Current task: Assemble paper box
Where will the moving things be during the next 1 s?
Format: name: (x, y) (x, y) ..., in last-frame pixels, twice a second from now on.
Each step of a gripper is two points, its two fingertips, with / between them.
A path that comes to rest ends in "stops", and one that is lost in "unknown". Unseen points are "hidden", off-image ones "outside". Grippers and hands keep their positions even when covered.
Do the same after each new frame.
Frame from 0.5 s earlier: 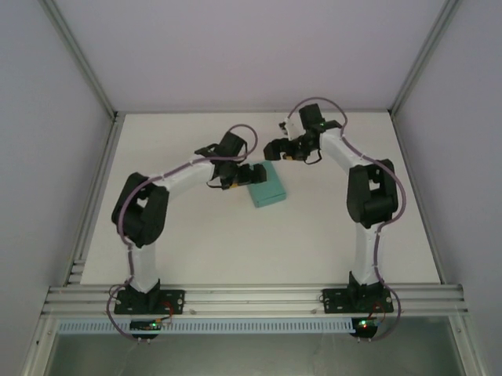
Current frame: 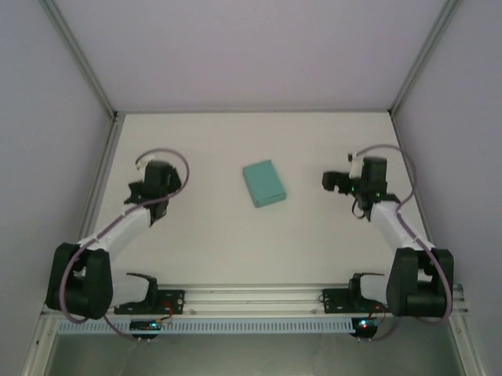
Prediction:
robot's left gripper: (142, 182)/(169, 172) (139, 184)/(167, 179) (134, 183)/(161, 178)

